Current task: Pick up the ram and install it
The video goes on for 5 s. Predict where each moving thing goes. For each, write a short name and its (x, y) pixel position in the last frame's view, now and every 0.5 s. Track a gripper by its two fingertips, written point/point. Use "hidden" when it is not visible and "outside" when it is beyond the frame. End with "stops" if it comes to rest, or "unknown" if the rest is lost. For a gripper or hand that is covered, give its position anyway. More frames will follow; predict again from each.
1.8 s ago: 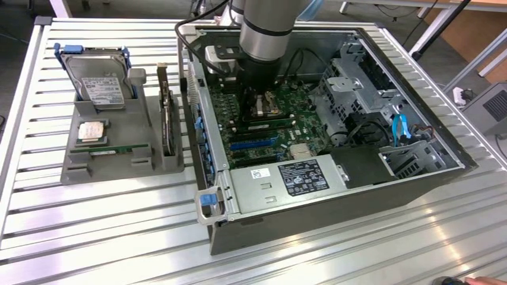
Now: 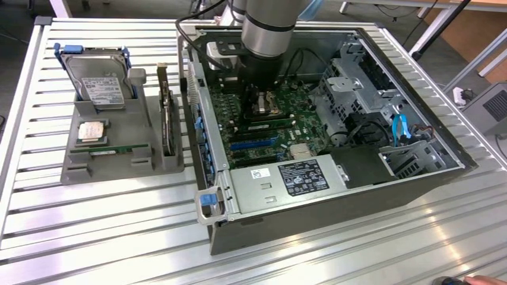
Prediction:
black robot gripper: (242, 120)/(242, 117) (247, 120)/(247, 116) (253, 119)/(253, 116) (259, 118)/(259, 115) (265, 117)/(265, 114) (268, 112)/(268, 109) (271, 103)/(271, 100) (276, 87)/(276, 84) (278, 80)/(278, 77) stops

